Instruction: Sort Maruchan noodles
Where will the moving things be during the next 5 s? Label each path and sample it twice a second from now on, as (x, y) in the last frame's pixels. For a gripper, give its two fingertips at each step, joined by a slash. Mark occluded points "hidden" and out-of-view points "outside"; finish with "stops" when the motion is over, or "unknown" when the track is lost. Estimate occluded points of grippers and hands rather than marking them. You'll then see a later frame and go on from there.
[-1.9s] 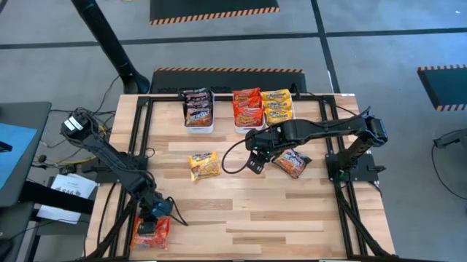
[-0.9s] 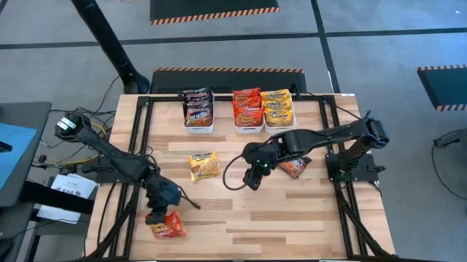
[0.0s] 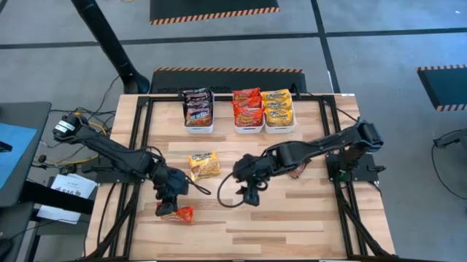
red noodle packet: (175, 213) (175, 213) (175, 212) (175, 212) (173, 216) (173, 222) (185, 221) (203, 211) (211, 205) (214, 200) (218, 199)
robot's left gripper: (177, 212)/(177, 212) (175, 212)/(175, 212) (177, 210)/(177, 210) (177, 210)/(177, 210) (177, 207)/(175, 212) (174, 219)/(173, 221) (185, 217)/(185, 217) (202, 208)/(202, 208) (207, 201)/(207, 201) (210, 197)/(210, 197) (218, 192)/(218, 192)
robot's right gripper: (237, 194)/(238, 182) (221, 203)/(219, 191) (218, 208)/(215, 196) (215, 202)/(215, 191) (213, 198)/(215, 187) (213, 197)/(215, 186) (215, 202)/(217, 192) (219, 204)/(221, 194) (218, 201)/(220, 191) (219, 199)/(221, 189) (218, 196)/(221, 187)

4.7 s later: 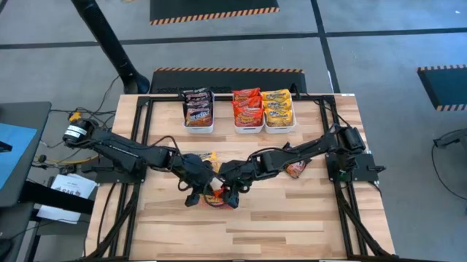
red noodle packet: (217, 199) (220, 199) (219, 197) (229, 179) (244, 151) (247, 126) (248, 111) (244, 118) stops
robot's left gripper: (215, 195)/(215, 195) (218, 191)/(218, 191) (218, 190)/(217, 193) (221, 173)/(220, 177) (228, 140)/(228, 144) (228, 124)/(229, 127) (227, 118)/(229, 122) stops
robot's right gripper: (218, 198)/(221, 188) (219, 193)/(220, 189) (219, 190)/(219, 190) (230, 182)/(230, 181) (246, 144)/(246, 144) (260, 113)/(260, 113) (256, 110)/(256, 109) (248, 114)/(248, 113) (248, 113)/(248, 111) (251, 113)/(252, 106) (253, 126)/(255, 120)

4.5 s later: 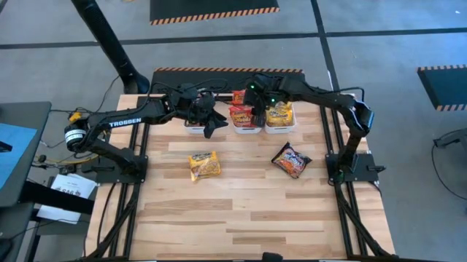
robot's right gripper: (251, 113)/(252, 106) (253, 126)/(255, 120) (253, 116)/(256, 109) (253, 120)/(256, 114) (257, 129)/(261, 123) (249, 134)/(252, 128) (248, 128)/(252, 123) (249, 129)/(253, 124) (240, 121)/(244, 116) (242, 120)/(246, 115) (246, 111)/(250, 105)

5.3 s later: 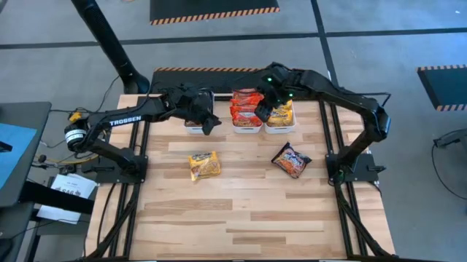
black noodle packet: (291, 160) (291, 160) (291, 160) (291, 160) (291, 161) (289, 162) (276, 164) (258, 151) (248, 134) (246, 129) (247, 128)
robot's left gripper: (219, 119)/(222, 123) (219, 126)/(221, 128) (219, 125)/(221, 128) (219, 127)/(221, 129) (219, 126)/(221, 129) (219, 126)/(221, 129) (218, 128)/(220, 131) (218, 129)/(220, 130) (221, 128)/(224, 127) (226, 123)/(228, 123) (230, 123)/(232, 123)
robot's right gripper: (254, 110)/(258, 105) (271, 124)/(275, 118) (288, 152)/(292, 146) (290, 165)/(295, 157) (288, 165)/(293, 157) (286, 162)/(286, 162) (276, 166)/(276, 166) (258, 154)/(258, 154) (250, 135)/(250, 135) (248, 131)/(248, 131) (248, 132)/(248, 132)

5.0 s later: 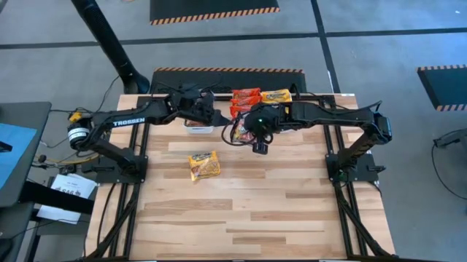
black noodle packet: (247, 128) (247, 128) (246, 128) (244, 128) (244, 128) (240, 128) (228, 122) (206, 108) (199, 105) (201, 111) (204, 117)
robot's left gripper: (230, 123)/(232, 123) (235, 123)/(237, 124) (235, 124)/(237, 125) (234, 123)/(236, 124) (235, 126)/(236, 128) (237, 126)/(237, 126) (224, 118)/(224, 118) (194, 101)/(194, 101) (193, 102)/(193, 102) (193, 111)/(193, 111) (194, 114)/(195, 115)
robot's right gripper: (248, 132)/(248, 132) (248, 131)/(248, 131) (247, 132)/(247, 132) (247, 131)/(247, 131) (245, 130)/(245, 130) (245, 131)/(245, 130) (247, 124)/(248, 120) (255, 109)/(257, 105) stops

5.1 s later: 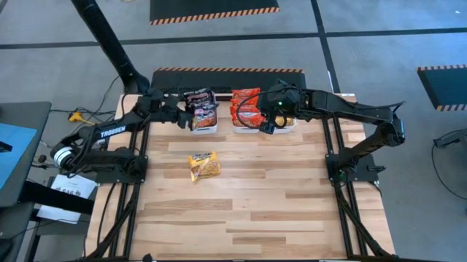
robot's left gripper: (194, 114)/(195, 115) (189, 108)/(192, 109) (192, 104)/(195, 106) (198, 123)/(202, 125) (197, 128)/(202, 130) (192, 122)/(196, 124) (191, 116)/(195, 118) (187, 116)/(188, 119) (186, 119)/(187, 123) (187, 123)/(188, 127) (187, 123)/(188, 127)
robot's right gripper: (256, 106)/(258, 102) (256, 106)/(258, 102) (256, 106)/(258, 102) (256, 106)/(258, 102) (256, 106)/(258, 102) (256, 107)/(258, 102) (255, 108)/(257, 104) (243, 121)/(246, 112) (214, 135)/(215, 125) (198, 152)/(199, 142) (195, 161)/(196, 153)

